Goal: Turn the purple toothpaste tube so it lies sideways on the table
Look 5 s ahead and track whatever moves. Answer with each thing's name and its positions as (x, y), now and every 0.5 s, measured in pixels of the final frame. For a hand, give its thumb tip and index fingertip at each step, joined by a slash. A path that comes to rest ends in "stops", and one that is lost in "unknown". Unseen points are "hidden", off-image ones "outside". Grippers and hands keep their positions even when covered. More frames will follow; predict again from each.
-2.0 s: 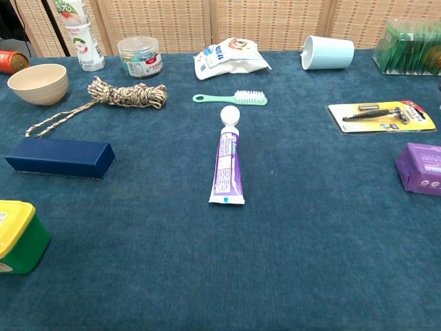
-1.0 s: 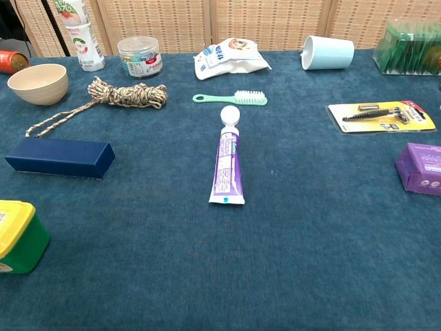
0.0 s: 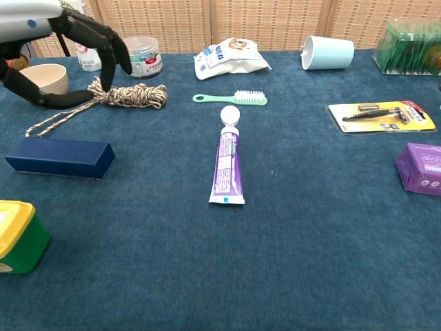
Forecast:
purple toothpaste tube: (227, 159) (227, 159) (227, 159) (224, 159) (216, 158) (197, 154) (184, 154) stops
left robot hand: (92, 94)/(106, 90) (181, 123)/(182, 120) (230, 153)/(227, 149) (244, 177)/(242, 174) (238, 188)/(237, 185) (215, 178)/(213, 176) (174, 147)/(180, 143) (133, 124)/(155, 107) (137, 119)/(163, 88) (155, 120)/(181, 89) (152, 125)/(190, 93)

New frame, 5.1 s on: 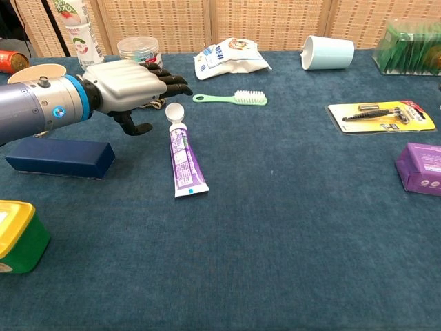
purple toothpaste tube: (184, 154) (185, 154) (187, 153) (204, 157) (218, 167) (218, 169) (218, 170) (218, 170) (220, 166) stops
left robot hand: (152, 126)/(192, 93) (164, 136)/(204, 99) (177, 144)/(216, 99) (208, 141)/(248, 92) (232, 152)/(276, 102) (232, 150)/(275, 94) (214, 163)/(247, 107) (203, 181)/(238, 130) (201, 171)/(233, 121) (216, 174)/(248, 127) (226, 182)/(251, 148)

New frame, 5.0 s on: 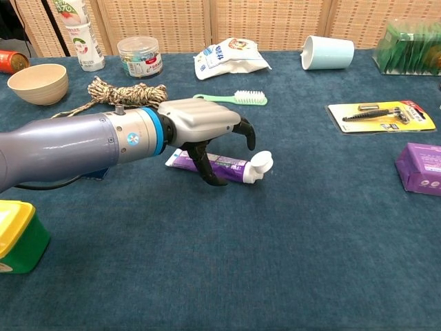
purple toothpaste tube: (220, 165) (220, 165) (220, 165) (220, 165) (218, 164) (209, 147) (182, 109) (161, 82) (173, 64) (197, 54) (219, 52)
left robot hand: (227, 183)/(252, 149) (236, 177)/(252, 159) (232, 177)/(248, 159) (229, 174)/(244, 160) (227, 170)/(241, 158) (219, 152)/(233, 140) (193, 115)/(209, 103) (173, 89)/(191, 77) (184, 71)/(205, 61) (207, 61)/(228, 52) (229, 60)/(249, 51)
right robot hand: outside outside outside outside outside outside outside outside (415, 90)/(398, 34) (379, 94)/(355, 31) (350, 94)/(326, 24)

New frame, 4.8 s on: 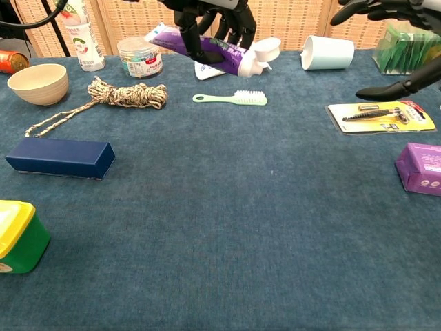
purple toothpaste tube: (214, 51) (229, 53) (236, 53) (238, 55) (236, 54) (232, 54) (229, 57) (226, 58) (215, 50) (205, 42) (215, 41)
left robot hand: (223, 59)/(244, 50) (240, 62)/(259, 53) (247, 62)/(265, 53) (247, 65)/(266, 56) (246, 63)/(264, 54) (244, 62)/(262, 52) (243, 63)/(260, 52) (240, 62)/(256, 49) (228, 54)/(244, 40) (218, 45)/(234, 31) (227, 45)/(243, 30)
right robot hand: (357, 94)/(332, 23) (338, 94)/(313, 24) (327, 103)/(301, 36) (318, 112)/(291, 47) (318, 117)/(291, 56) (316, 121)/(290, 65) (317, 119)/(293, 66) (336, 106)/(314, 36) (354, 95)/(344, 22) (388, 13)/(358, 19) (403, 0)/(373, 0)

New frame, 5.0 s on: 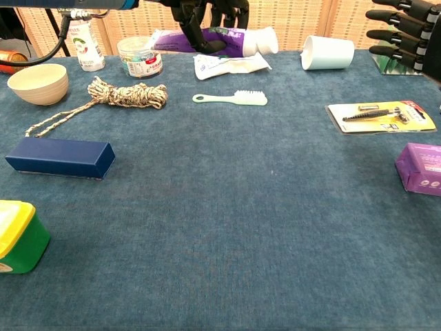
purple toothpaste tube: (214, 41) (237, 42) (263, 53) (276, 61) (288, 57) (293, 57) stops
left robot hand: (225, 45)/(241, 30) (251, 46)/(267, 30) (274, 57)/(290, 42) (289, 66)/(303, 50) (300, 61)/(313, 46) (305, 61)/(317, 46) (311, 62)/(323, 46) (314, 61)/(326, 44) (314, 60)/(326, 42) stops
right robot hand: (403, 0)/(373, 0) (407, 0)/(369, 0) (407, 0)/(350, 0) (400, 0)/(340, 0) (394, 0)/(338, 0) (396, 0)/(335, 0) (397, 0)/(332, 0) (399, 0)/(332, 0) (405, 0)/(332, 0) stops

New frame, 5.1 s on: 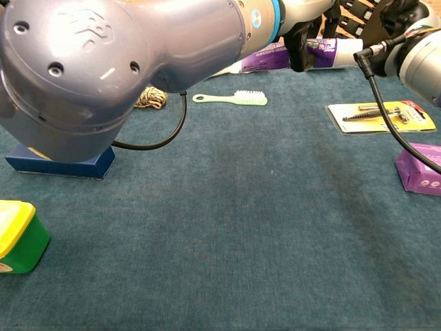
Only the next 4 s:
purple toothpaste tube: (296, 55) (283, 57) (249, 92) (234, 124) (235, 150) (235, 160) stops
left robot hand: (314, 59)/(327, 40) (299, 60)/(312, 41) (265, 96)/(279, 81) (250, 128)/(264, 115) (223, 100)/(248, 77) (141, 63)/(167, 47) (48, 40)/(74, 33) outside outside
right robot hand: (407, 0)/(332, 0) (416, 0)/(345, 0) (440, 0)/(378, 0) (440, 0)/(393, 0) (436, 0)/(407, 0) (417, 17)/(420, 0) (407, 55)/(428, 7) outside outside

